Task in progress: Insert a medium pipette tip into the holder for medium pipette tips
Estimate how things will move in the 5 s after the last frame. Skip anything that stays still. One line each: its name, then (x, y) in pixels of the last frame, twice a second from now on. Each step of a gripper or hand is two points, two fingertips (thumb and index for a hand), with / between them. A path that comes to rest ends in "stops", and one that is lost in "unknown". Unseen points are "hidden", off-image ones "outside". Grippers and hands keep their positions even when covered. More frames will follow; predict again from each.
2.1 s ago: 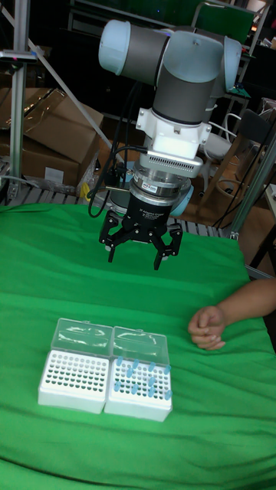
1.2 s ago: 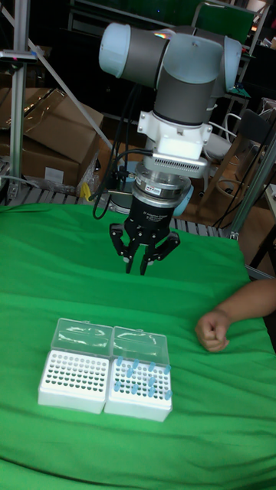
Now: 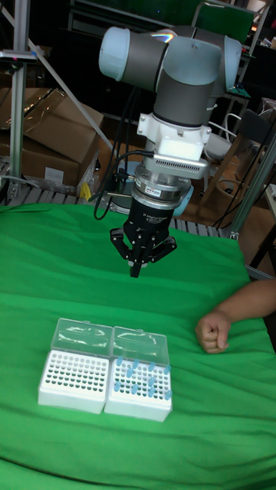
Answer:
black two-finger robot gripper: (133, 276)/(136, 277) (136, 279)/(141, 279) (134, 287)/(143, 288) (125, 287)/(149, 287) (122, 286)/(148, 285) (123, 290)/(150, 288) (125, 292)/(153, 289) (129, 295)/(158, 292) (134, 317)/(163, 314) (140, 331)/(169, 328) (146, 339)/(173, 337)
human hand: (221, 347)/(216, 336) (207, 336)/(202, 331) (201, 335)/(196, 329) (200, 335)/(195, 328) (201, 336)/(196, 329) (202, 336)/(197, 329) (203, 336)/(197, 329) (205, 337)/(200, 330) (213, 342)/(208, 335) (217, 345)/(211, 337) (218, 347)/(212, 339)

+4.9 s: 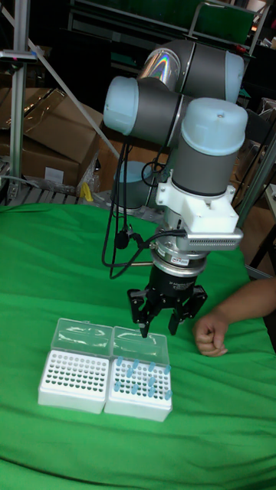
black two-finger robot gripper: (144, 337)/(172, 335) (152, 349)/(177, 348) (159, 361)/(181, 361) (162, 367)/(181, 368) (163, 371)/(180, 372) (162, 372)/(178, 374) (164, 375)/(175, 376) (166, 377)/(172, 378) (166, 372)/(172, 373) (168, 365)/(175, 366) (171, 357)/(178, 359)

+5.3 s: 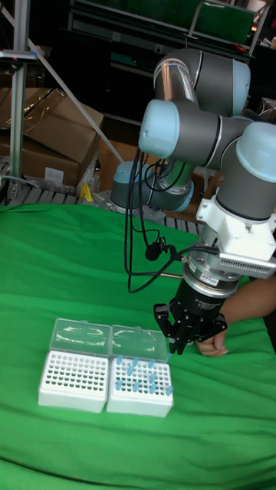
white pipette tip box with clear lid, mostly empty: (75, 366) (75, 366) (75, 366) (80, 367) (86, 369) (88, 370) stops
white pipette tip box with clear lid and several blue tips: (140, 372) (140, 372) (140, 372) (144, 372) (149, 373) (152, 374) stops
blue pipette tip: (172, 351) (150, 344) (129, 336) (115, 334) (102, 339) (87, 346) (73, 359) (71, 357) (70, 352) (70, 350) (70, 349)
blue pipette tip: (169, 394) (169, 394) (169, 394) (172, 395) (178, 396) (181, 396) stops
black two-finger robot gripper: (172, 353)/(179, 354) (151, 345)/(159, 346) (130, 337)/(138, 337) (116, 333)/(124, 333) (101, 337)/(110, 338) (86, 346)/(94, 346) (72, 357)/(80, 357) (69, 354)/(77, 354) (69, 348)/(77, 349) (68, 347)/(77, 347) (68, 346)/(76, 346)
human hand: (219, 348)/(213, 340) (195, 342)/(187, 335) (172, 336)/(161, 329) (143, 337)/(133, 338) (155, 349)/(145, 352) (215, 371)/(204, 367) (270, 419)/(274, 424) stops

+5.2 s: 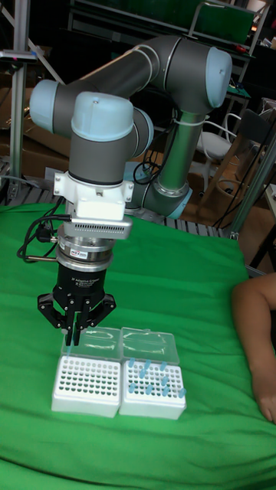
blue pipette tip: (70, 348) (69, 353) (68, 357) (67, 360) stops
black two-finger robot gripper: (68, 345)/(76, 345) (68, 346)/(78, 345) (67, 347)/(80, 345) (74, 349)/(88, 348) (92, 354)/(107, 353) (127, 363)/(140, 364) (167, 377)/(180, 379) (189, 395)/(204, 397) (180, 395)/(194, 398) (178, 394)/(191, 397) (177, 395)/(188, 398)
human hand: (270, 419)/(274, 424) (270, 419)/(274, 424) (270, 419)/(274, 424) (270, 419)/(274, 424) (270, 419)/(274, 424) (270, 419)/(274, 424) (270, 419)/(274, 424) (270, 419)/(274, 423) (177, 343)/(167, 342) (175, 345)/(165, 344) (175, 346)/(165, 346)

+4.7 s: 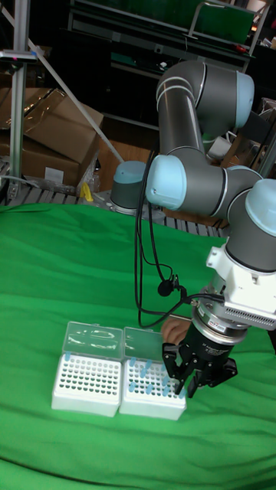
white pipette tip box with clear lid, mostly empty: (89, 369) (89, 369) (88, 369) (87, 369) (87, 369) (87, 369) (87, 369) (87, 369) (86, 368) (80, 364) (75, 361)
blue pipette tip: (67, 360) (67, 360) (67, 360) (66, 359) (66, 359) (66, 359) (66, 359) (66, 359) (65, 359) (62, 361) (59, 363)
blue pipette tip: (181, 397) (181, 397) (181, 392) (182, 387) (183, 383) (185, 382) (185, 381) (180, 371) (167, 362) (126, 359) (85, 357)
black two-finger robot gripper: (177, 394)/(190, 397) (178, 396)/(187, 398) (179, 392)/(186, 394) (179, 386)/(187, 388) (181, 382)/(189, 384) (183, 380)/(190, 382) (184, 378)/(191, 381) (178, 368)/(186, 371) (165, 360)/(173, 362) (124, 356)/(132, 358) (83, 353)/(91, 353)
human hand: (175, 346)/(165, 345) (175, 346)/(165, 346) (176, 348)/(165, 347) (177, 349)/(165, 347) (178, 350)/(166, 346) (179, 349)/(167, 345) (180, 348)/(169, 344) (167, 332)/(154, 328) (150, 319)/(135, 316) (119, 320)/(105, 315) (88, 320)/(74, 315)

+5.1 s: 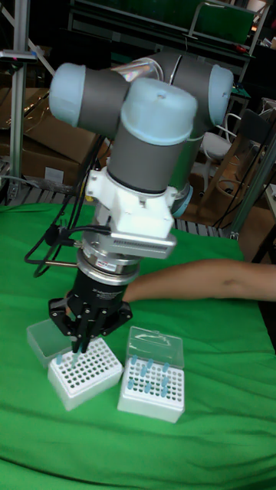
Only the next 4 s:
white pipette tip box with clear lid, mostly empty: (74, 360) (74, 364) (73, 367) (74, 368) (76, 369) stops
blue pipette tip: (59, 363) (67, 371) (76, 378) (80, 380) (84, 381) (87, 382) stops
blue pipette tip: (77, 356) (72, 353) (68, 350) (78, 349) (90, 348) (100, 352) (107, 365) (109, 374) (104, 374)
black two-finger robot gripper: (75, 352)/(83, 353) (70, 350)/(79, 350) (66, 347)/(74, 348) (75, 346)/(84, 347) (88, 344)/(96, 345) (98, 348)/(106, 350) (105, 361)/(113, 363) (107, 369)/(115, 371) (103, 370)/(111, 371)
human hand: (82, 320)/(68, 315) (64, 326)/(50, 320) (46, 332)/(32, 325) (84, 326)/(71, 322) (131, 320)/(119, 318) (160, 318)/(149, 317) (161, 323)/(152, 322) (161, 326)/(155, 325) (160, 326)/(155, 328)

